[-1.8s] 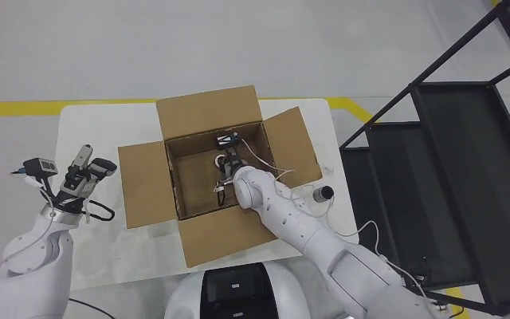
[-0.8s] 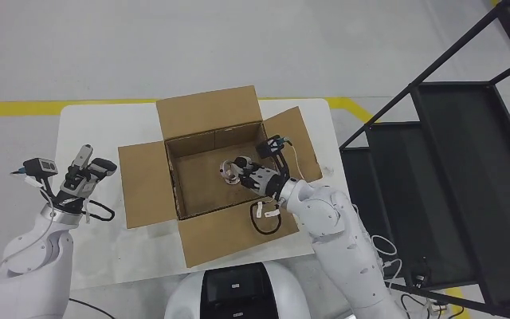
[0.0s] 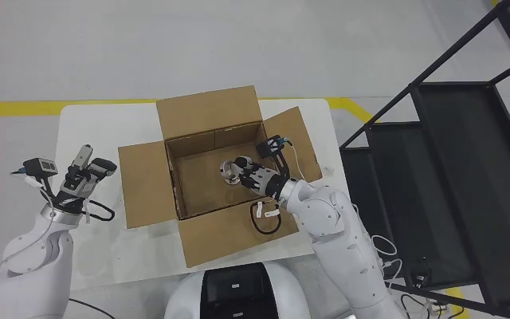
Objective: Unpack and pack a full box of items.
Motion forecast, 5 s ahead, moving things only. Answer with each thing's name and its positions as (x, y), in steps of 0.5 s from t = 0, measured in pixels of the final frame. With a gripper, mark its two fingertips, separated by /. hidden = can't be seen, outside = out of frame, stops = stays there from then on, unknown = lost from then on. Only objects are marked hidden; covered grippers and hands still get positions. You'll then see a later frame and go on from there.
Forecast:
silver metal ring: (228, 170) (261, 195) (302, 211) (314, 214) (311, 209) (309, 210) (307, 212) (307, 212) hidden hidden hidden
robot's right gripper: (231, 165)/(231, 165) (262, 190)/(263, 189) (323, 204)/(323, 204) (313, 212)/(314, 212) (317, 205)/(318, 205) (305, 207)/(323, 206) (313, 206)/(347, 206) (306, 214)/(326, 190) (236, 202)/(269, 179) (220, 191)/(258, 170) (214, 190)/(251, 169)

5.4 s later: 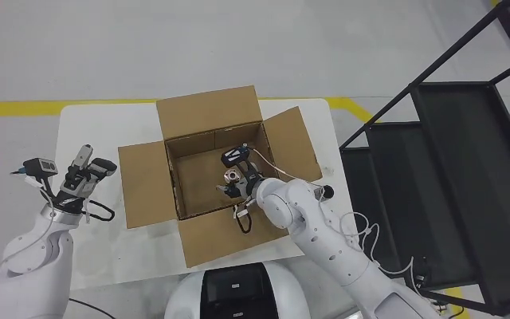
silver metal flange: (232, 176) (232, 176) (232, 176) (232, 176) hidden hidden (232, 176) (229, 171) (222, 171) (214, 170) (213, 171)
robot's right gripper: (214, 190)/(251, 169) (214, 190)/(251, 169) (214, 190)/(251, 169) (206, 188)/(241, 167) (218, 179)/(236, 170) (221, 178)/(239, 170) (223, 179)/(239, 171) (226, 169)/(231, 167) (215, 169)/(220, 166) (211, 170)/(216, 167) (211, 170)/(216, 167)

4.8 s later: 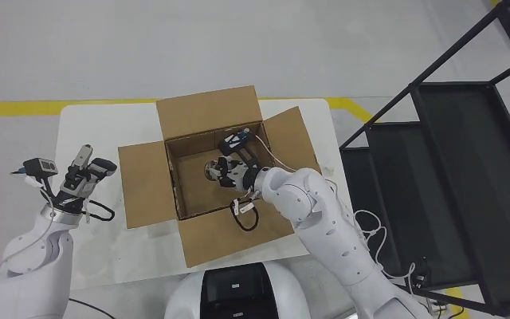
silver metal flange: (213, 170) (228, 178) (265, 195) (302, 212) (326, 219) (327, 220) stops
robot's right gripper: (211, 170)/(216, 167) (215, 178)/(220, 174) (271, 198)/(276, 194) (308, 212)/(313, 211) (323, 217)/(327, 218) (324, 217)/(329, 218) (312, 214)/(340, 222) (317, 212)/(348, 223) (317, 212)/(349, 223) (315, 217)/(348, 227) (322, 221)/(339, 226)

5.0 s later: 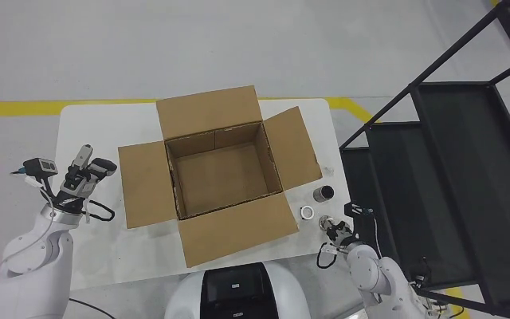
silver metal flange: (326, 223) (326, 223) (329, 221) (332, 219) (330, 215) (301, 205) (257, 189) (238, 178) (234, 180) stops
robot's right gripper: (322, 221)/(339, 226) (319, 219)/(335, 225) (321, 219)/(331, 223) (325, 218)/(331, 220) (334, 213)/(341, 214) (305, 210)/(311, 207) (247, 193)/(255, 190) (229, 175)/(237, 173) (215, 178)/(239, 170) (235, 203)/(280, 183) (296, 219)/(333, 211)

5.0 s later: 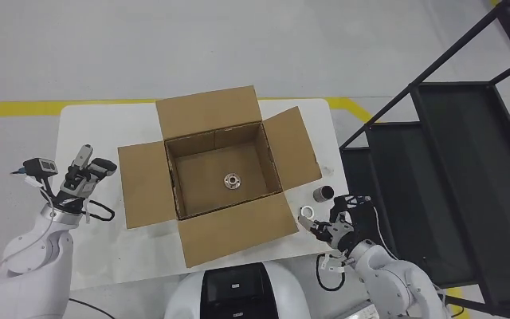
silver metal ring: (307, 212) (307, 212) (307, 212) (306, 213) (307, 213) (306, 211) (280, 199) (243, 184) (224, 178) (227, 164) (227, 164)
robot's right gripper: (296, 219)/(333, 211) (296, 221)/(327, 219) (297, 211)/(319, 212) (302, 213)/(317, 214) (309, 213)/(310, 213) (314, 211)/(315, 211) (298, 199)/(298, 198) (240, 180)/(240, 180) (223, 187)/(257, 180) (298, 202)/(333, 197) (307, 194)/(341, 203)

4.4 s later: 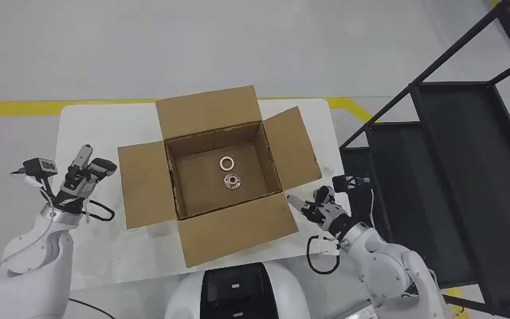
dark metal cylinder: (323, 194) (323, 194) (323, 194) (323, 194) (333, 188) (316, 182) (281, 176) (245, 170) (248, 171) (251, 172) (253, 172)
robot's right gripper: (286, 198)/(320, 192) (309, 198)/(345, 204) (306, 185)/(340, 198) (316, 188)/(330, 194) (324, 189)/(338, 193) (311, 183)/(326, 182) (256, 176)/(272, 172) (235, 169)/(251, 165) (232, 170)/(249, 167) (219, 175)/(263, 169) (226, 204)/(264, 186)

